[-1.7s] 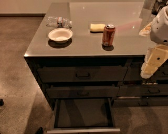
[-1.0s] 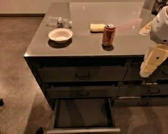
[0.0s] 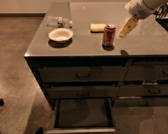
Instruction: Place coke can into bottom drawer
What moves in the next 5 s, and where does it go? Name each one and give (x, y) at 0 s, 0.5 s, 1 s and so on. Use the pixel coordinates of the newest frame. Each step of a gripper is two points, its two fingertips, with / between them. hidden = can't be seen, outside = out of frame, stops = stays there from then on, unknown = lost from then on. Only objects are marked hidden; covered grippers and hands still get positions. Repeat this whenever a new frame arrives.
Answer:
red coke can: (109, 35) (109, 35) (109, 35) (109, 35) (108, 36) (108, 36) (113, 36) (127, 39) (135, 41) (129, 67) (125, 84)
robot gripper: (120, 37)/(125, 7) (115, 37)/(124, 11) (109, 37)/(122, 15) (106, 37)/(119, 19) (104, 38)/(114, 24) (103, 38)/(108, 29) (108, 40)/(113, 30) (121, 44)/(127, 30) (129, 48)/(135, 31) (124, 74)/(128, 58) (122, 90)/(123, 76)

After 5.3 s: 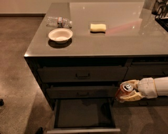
red coke can: (124, 93) (117, 100) (109, 108) (106, 108) (98, 110) (93, 115) (90, 117) (88, 118) (84, 118) (81, 119) (80, 118)
robot gripper: (121, 98)/(122, 85) (113, 105)/(114, 93) (106, 112)/(107, 101) (103, 113)/(104, 102) (95, 115)/(97, 104) (90, 120)/(90, 110) (87, 122)/(88, 112) (85, 123)/(86, 112) (81, 124)/(82, 113) (78, 124)/(79, 114) (77, 124)/(78, 113)

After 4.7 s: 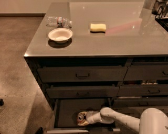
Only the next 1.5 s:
robot gripper: (78, 124)/(79, 114) (77, 124)/(78, 112) (78, 130)/(80, 108) (81, 132)/(83, 108)

